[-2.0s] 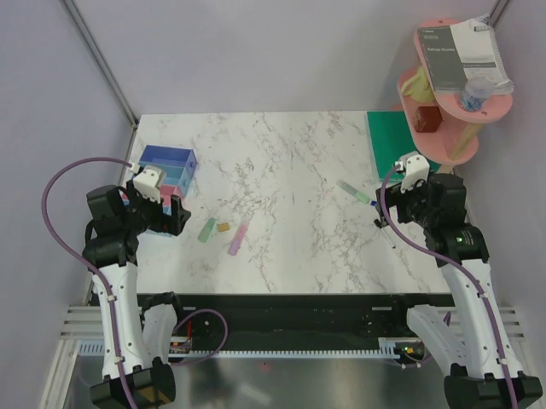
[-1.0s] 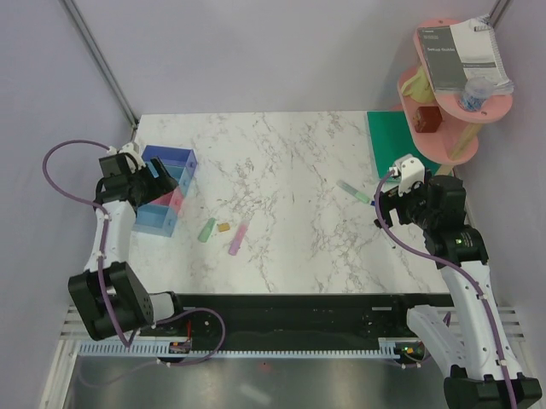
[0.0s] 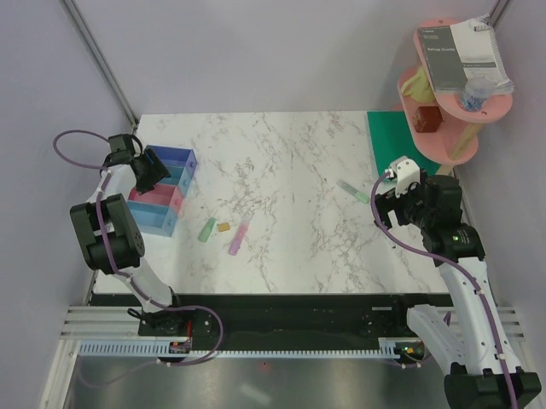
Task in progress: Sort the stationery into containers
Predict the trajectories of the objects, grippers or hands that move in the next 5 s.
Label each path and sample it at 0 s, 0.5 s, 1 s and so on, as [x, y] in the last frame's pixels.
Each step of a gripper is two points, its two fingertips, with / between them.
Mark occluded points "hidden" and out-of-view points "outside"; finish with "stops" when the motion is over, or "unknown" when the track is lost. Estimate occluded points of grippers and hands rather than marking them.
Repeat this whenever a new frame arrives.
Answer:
blue and pink four-bin organizer: [161, 190] [177, 184] [216, 169] [241, 166] [248, 167] [258, 172] [273, 179] stops
robot's left gripper: [154, 187]/[169, 175] [168, 183]/[178, 178] [207, 168]/[216, 169] [253, 151]/[261, 155] [264, 155]/[272, 159] [276, 165]/[282, 170] [284, 159]/[290, 165] [264, 141]/[285, 149] [247, 161]/[266, 166] [253, 163]/[271, 167] [258, 164]/[276, 168]

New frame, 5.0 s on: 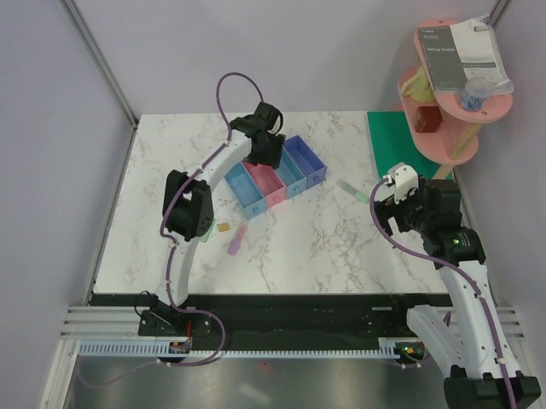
blue and pink four-bin organizer: [276, 177] [276, 177] [279, 176] [289, 176] [292, 177] [288, 176] [289, 177] [291, 179] [291, 177] [288, 175] [287, 173]
robot's left gripper: [258, 164]/[276, 168] [266, 168]/[277, 170] [269, 167]/[277, 170] [292, 171]/[299, 175] [289, 170]/[296, 175] [281, 173]/[288, 177] [286, 181]/[290, 183] [289, 184]/[289, 184] [291, 180]/[291, 180] [288, 179]/[289, 179] [287, 177]/[287, 177]

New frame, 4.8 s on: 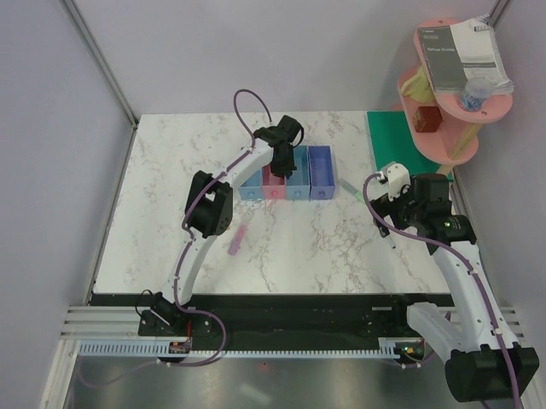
long green highlighter: [353, 191] [353, 191] [353, 191] [353, 191] [353, 191] [353, 191] [353, 191] [356, 190] [359, 175] [357, 146] [325, 139]
pink highlighter: [238, 239] [238, 239] [238, 239] [238, 239] [238, 239] [238, 239] [238, 239] [238, 239] [238, 239] [237, 238] [259, 213]
robot's left gripper: [287, 178]/[287, 178] [287, 177]/[288, 177] [285, 183]/[298, 181] [281, 181]/[293, 180] [274, 161]/[287, 163] [241, 199]/[258, 205] [239, 212]/[256, 220] [237, 224]/[253, 231] [234, 234]/[249, 242] [238, 239]/[238, 239] [253, 231]/[253, 232]
robot's right gripper: [374, 221]/[400, 204] [374, 221]/[399, 204] [373, 221]/[398, 205] [370, 222]/[393, 204] [366, 219]/[383, 200] [358, 195]/[372, 176] [356, 196]/[367, 178] [360, 193]/[360, 193] [365, 184]/[365, 184] [362, 154]/[362, 154] [330, 145]/[331, 145]

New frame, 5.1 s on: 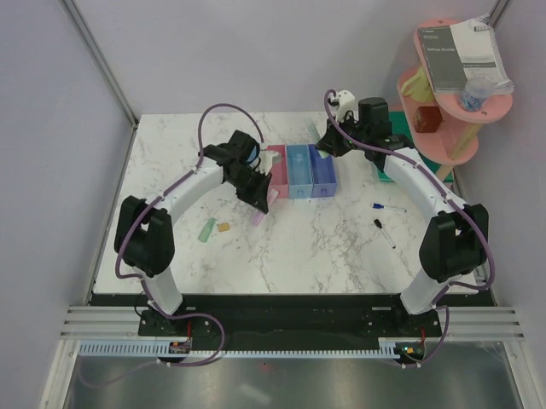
long green highlighter: [317, 138] [299, 162] [299, 167] [295, 172] stops
pink highlighter: [264, 207] [273, 171] [282, 156] [285, 156] [293, 161] [298, 162] [299, 172] stops
white marker with blue cap: [390, 207] [390, 207] [390, 207] [390, 207] [390, 207] [390, 207] [390, 207] [390, 207] [390, 205] [381, 189] [347, 162]
robot's left gripper: [264, 210]/[265, 210] [274, 174]/[275, 174] [284, 157]/[285, 157] [287, 155]/[288, 155] [294, 162]/[295, 162] [301, 163]/[302, 163] [297, 167]/[304, 166] [291, 155]/[299, 155] [256, 156]/[265, 157] [231, 173]/[241, 176] [216, 194]/[227, 198]
robot's right gripper: [321, 145]/[321, 144] [303, 168]/[303, 168] [301, 175]/[305, 173] [300, 168]/[311, 160] [330, 145]/[346, 134] [370, 188]/[385, 175] [380, 205]/[393, 192] [376, 212]/[386, 199] [376, 199]/[377, 198] [370, 184]/[370, 184] [344, 144]/[344, 144]

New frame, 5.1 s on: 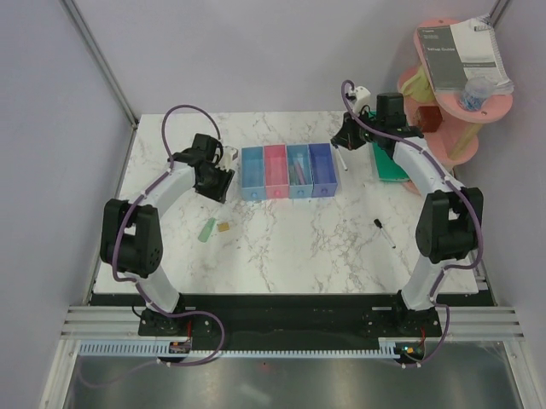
white marker with blue cap: [340, 157] [321, 160] [321, 164] stops
white marker with black cap: [385, 233] [385, 233] [385, 233] [385, 233] [385, 233] [385, 233] [386, 232] [385, 227] [370, 207] [335, 165] [320, 154]
small tan eraser: [224, 227] [224, 227] [224, 227] hidden hidden hidden hidden [278, 164] [281, 166] hidden [270, 170]
robot's left gripper: [214, 197]/[224, 201] [207, 205]/[217, 211] [212, 218]/[221, 225] [221, 222]/[228, 230] [227, 228]/[227, 228] [244, 196]/[244, 196] [265, 167]/[265, 167] [283, 159]/[283, 159] [283, 161]/[284, 162] [276, 167]/[284, 170] [269, 156]/[282, 162]
robot's right gripper: [334, 140]/[334, 140] [317, 147]/[317, 147] [314, 154]/[323, 149] [334, 149]/[349, 138] [368, 214]/[382, 201] [375, 236]/[387, 224] [377, 235]/[387, 226] [381, 227]/[381, 226] [370, 189]/[370, 189] [336, 148]/[337, 148] [318, 149]/[319, 149]

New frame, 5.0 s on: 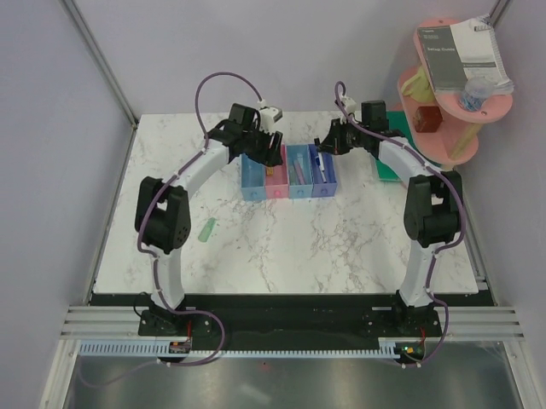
white marker with black cap: [320, 154] [320, 161] [322, 170] stops
short mint green stick: [206, 229] [206, 229] [206, 229] [206, 229] [206, 229] [218, 214] [247, 145] [278, 154] [281, 156] [279, 167] [278, 173]
robot's left gripper: [269, 156]/[282, 162] [238, 183]/[250, 196] [213, 217]/[224, 230] [201, 215]/[215, 226] [211, 228]/[212, 228] [224, 208]/[225, 209] [254, 137]/[255, 137] [284, 153]/[285, 153] [284, 153]/[285, 153] [278, 161]/[285, 163] [275, 159]/[283, 162]
robot's right gripper: [318, 149]/[319, 149] [318, 154]/[322, 153] [317, 151]/[328, 146] [327, 148]/[339, 140] [348, 149]/[363, 139] [379, 152]/[409, 139] [410, 124]/[448, 114] [444, 105]/[488, 102] [453, 96]/[494, 97] [468, 87]/[510, 93] [458, 89]/[495, 95]

